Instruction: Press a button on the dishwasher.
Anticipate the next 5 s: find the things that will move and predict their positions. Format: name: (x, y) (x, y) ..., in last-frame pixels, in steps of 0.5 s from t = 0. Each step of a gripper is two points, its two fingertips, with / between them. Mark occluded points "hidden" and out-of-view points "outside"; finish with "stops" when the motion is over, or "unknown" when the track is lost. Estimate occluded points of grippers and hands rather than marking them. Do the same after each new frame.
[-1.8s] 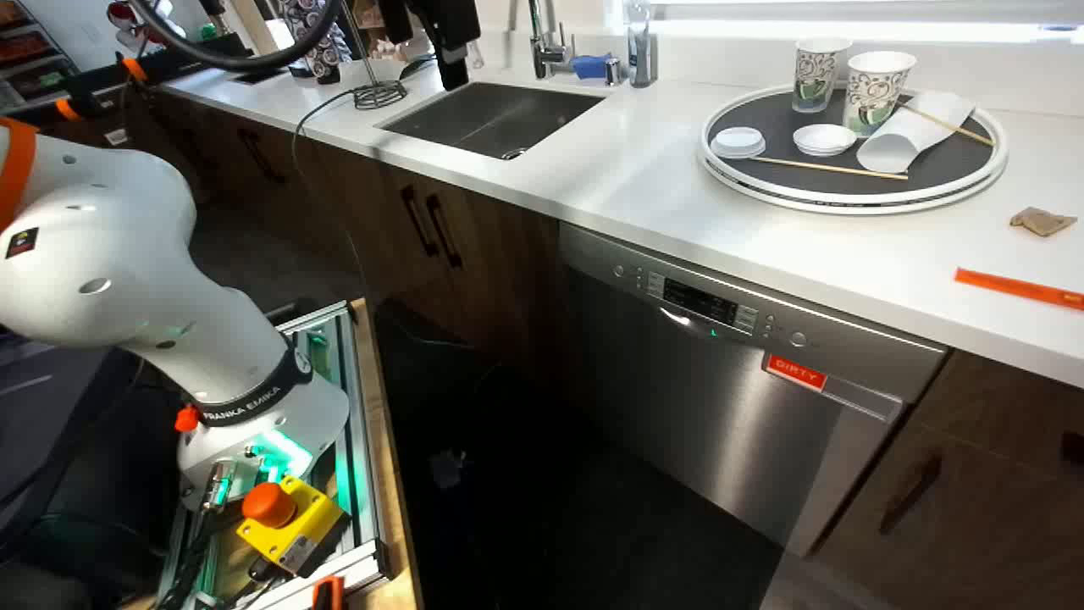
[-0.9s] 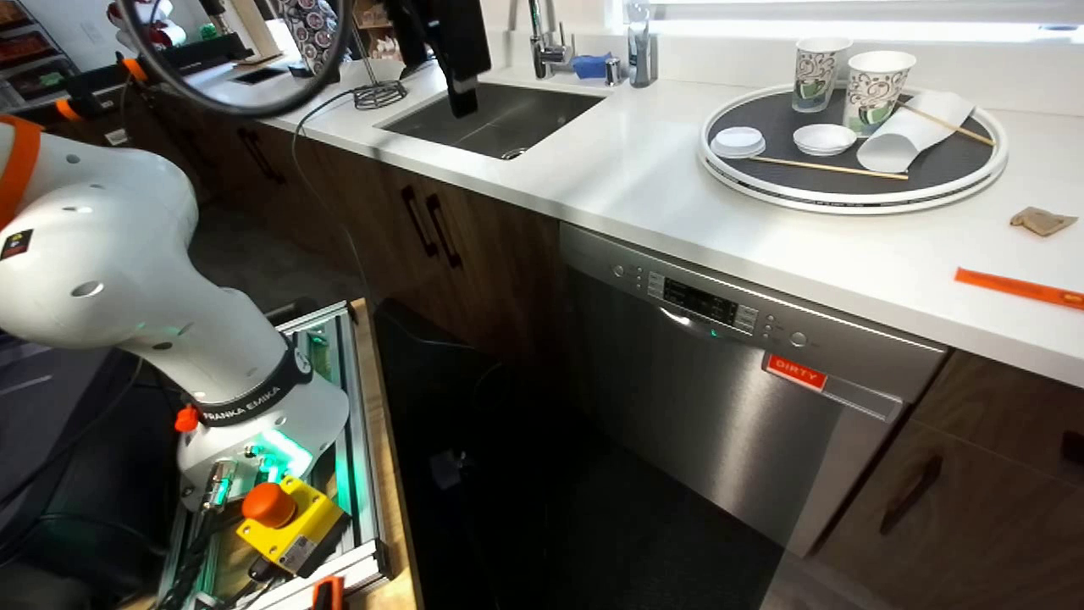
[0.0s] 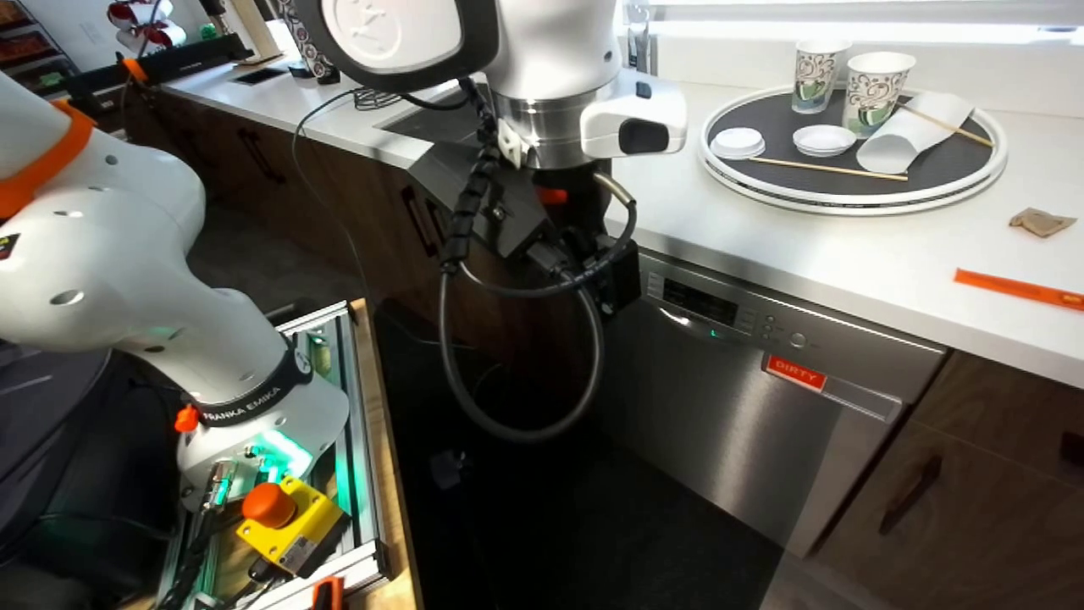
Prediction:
gripper: (604, 319)/(549, 274) (608, 316)/(553, 272) (695, 345)/(639, 304) (704, 354)/(653, 312) (708, 355)/(657, 313) (720, 384)/(671, 339) (740, 403)/(692, 362) (744, 403)/(693, 360) (738, 374)/(691, 348) (731, 359)/(715, 351) (725, 353)/(725, 352)

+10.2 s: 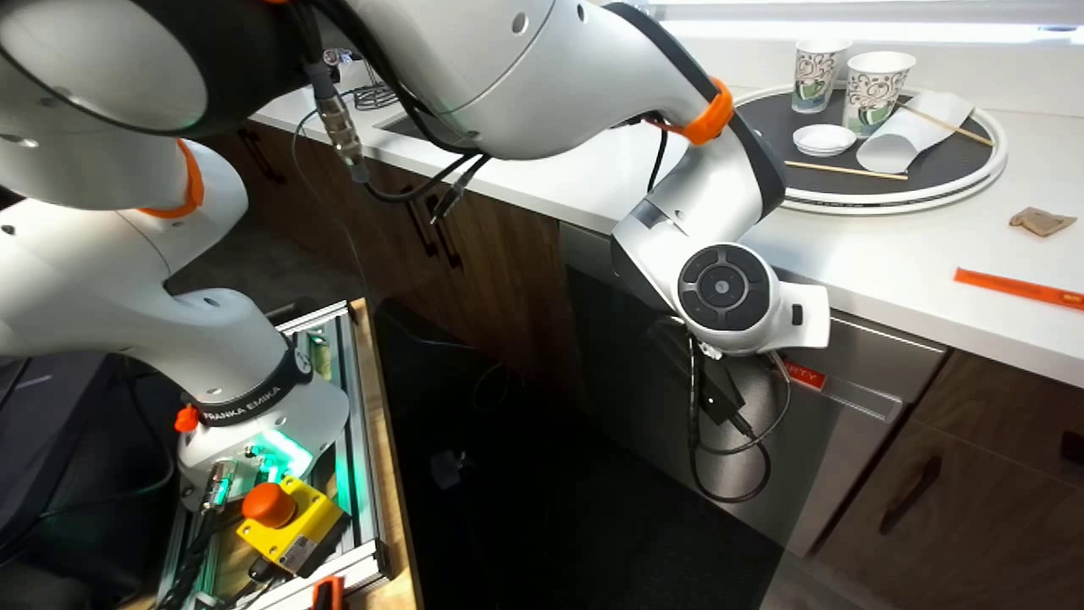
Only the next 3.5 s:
gripper: (743, 336)/(743, 335) (742, 344)/(741, 344) (728, 362)/(725, 361) (730, 371)/(694, 356) (734, 371)/(673, 348) (727, 369)/(665, 347) (719, 366)/(657, 342) (713, 358)/(652, 333)

